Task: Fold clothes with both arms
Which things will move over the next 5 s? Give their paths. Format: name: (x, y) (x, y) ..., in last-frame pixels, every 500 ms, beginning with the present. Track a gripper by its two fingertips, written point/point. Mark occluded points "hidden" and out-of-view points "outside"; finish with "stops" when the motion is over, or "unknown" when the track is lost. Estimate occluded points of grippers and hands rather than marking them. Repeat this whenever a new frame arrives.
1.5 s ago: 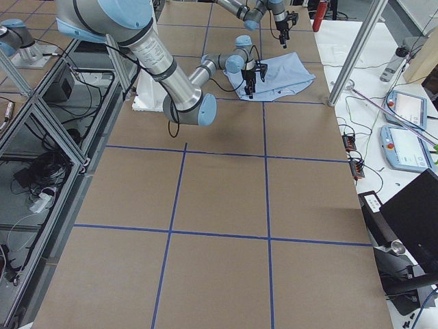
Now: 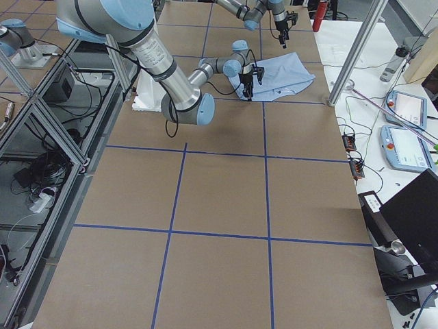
light blue shirt: (271, 77) (271, 77) (271, 77) (271, 77) (265, 83) (257, 91) (250, 96) (246, 97) (241, 99) stops
robot's right gripper: (251, 97)/(250, 101) (251, 98)/(250, 101) (251, 99)/(251, 100) (251, 98)/(251, 98) (247, 103)/(247, 103) (234, 109)/(234, 109) (212, 107)/(212, 107) (202, 106)/(202, 106) (200, 101)/(200, 108) (195, 100)/(197, 107) (194, 103)/(197, 107)

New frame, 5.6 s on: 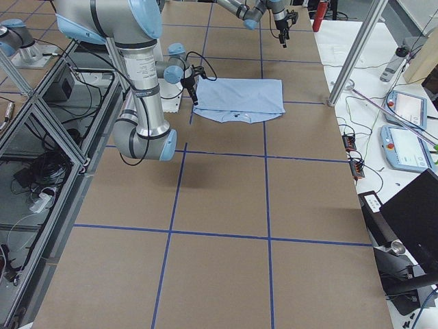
robot's right gripper: (194, 100)/(197, 105) (195, 102)/(196, 105) (197, 102)/(197, 102) (198, 105)/(198, 105) (189, 109)/(189, 109) (188, 107)/(188, 111) (193, 102)/(194, 111) (194, 104)/(195, 110) (196, 107)/(196, 107) (197, 107)/(197, 107) (192, 111)/(192, 111)

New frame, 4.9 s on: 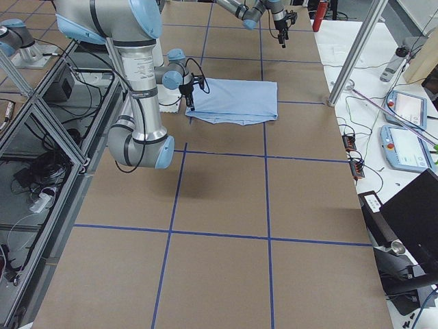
robot's left gripper: (287, 41)/(284, 49) (287, 41)/(284, 49) (282, 43)/(279, 49) (253, 47)/(252, 50) (221, 58)/(222, 60) (204, 70)/(207, 72) (197, 78)/(200, 80) (196, 79)/(198, 81) stops
robot's right gripper: (193, 110)/(193, 110) (190, 112)/(190, 114) (200, 100)/(200, 109) (207, 89)/(203, 102) (210, 90)/(205, 105) (211, 91)/(206, 105) (211, 91)/(206, 105) (211, 91)/(206, 105) (211, 94)/(205, 108) (210, 97)/(203, 110) (204, 102)/(195, 114)

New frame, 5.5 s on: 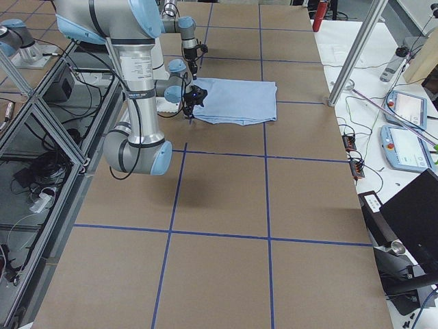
robot's left gripper: (195, 81)/(195, 81) (195, 81)/(195, 81) (195, 80)/(195, 81) (195, 80)/(195, 81) (195, 80)/(195, 80) (195, 80)/(195, 80) (191, 71)/(191, 71) (189, 57)/(189, 57) (212, 58)/(212, 58) (231, 61)/(231, 61) (239, 67)/(239, 67)
robot's right gripper: (202, 107)/(194, 117) (202, 108)/(194, 118) (202, 110)/(194, 119) (201, 111)/(195, 119) (201, 111)/(196, 117) (199, 112)/(199, 112) (199, 102)/(198, 103) (197, 93)/(196, 94) (215, 96)/(214, 97) (232, 100)/(232, 100) (245, 107)/(244, 108)

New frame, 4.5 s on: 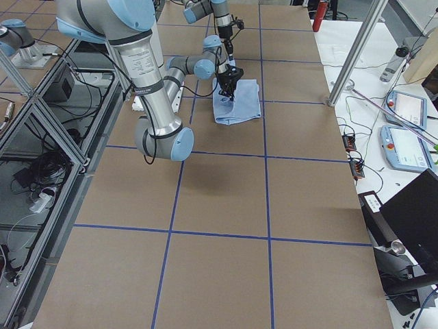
robot's left gripper: (231, 61)/(231, 61) (239, 67)/(239, 67) (246, 73)/(246, 73) (247, 76)/(248, 76) (249, 74)/(250, 76) (252, 66)/(253, 71) (252, 65)/(253, 71) (252, 64)/(253, 70) stops
robot's right gripper: (233, 100)/(232, 100) (245, 108)/(245, 108) (250, 109)/(249, 109) (250, 109)/(250, 110) (251, 108)/(249, 111) (245, 93)/(241, 104) (233, 93)/(232, 104) (234, 98)/(234, 108) (242, 101)/(242, 110) (258, 101)/(259, 109) (275, 94)/(276, 103)

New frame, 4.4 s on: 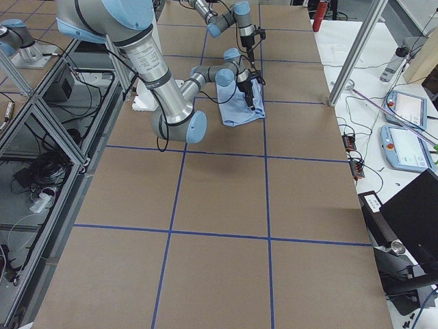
robot's left gripper: (252, 63)/(253, 69) (251, 62)/(253, 67) (251, 62)/(252, 67) (251, 62)/(252, 68) (251, 62)/(252, 67) (251, 62)/(252, 67) (251, 62)/(252, 67) (250, 64)/(252, 69) (252, 72)/(256, 77) (255, 78)/(258, 80) (257, 80)/(260, 82)
robot's right gripper: (253, 101)/(253, 110) (274, 96)/(275, 104) (267, 92)/(267, 101) (253, 97)/(253, 103) (252, 100)/(252, 104) (257, 104)/(257, 105) (268, 110)/(268, 111) (274, 101)/(276, 107) (280, 96)/(282, 106) stops

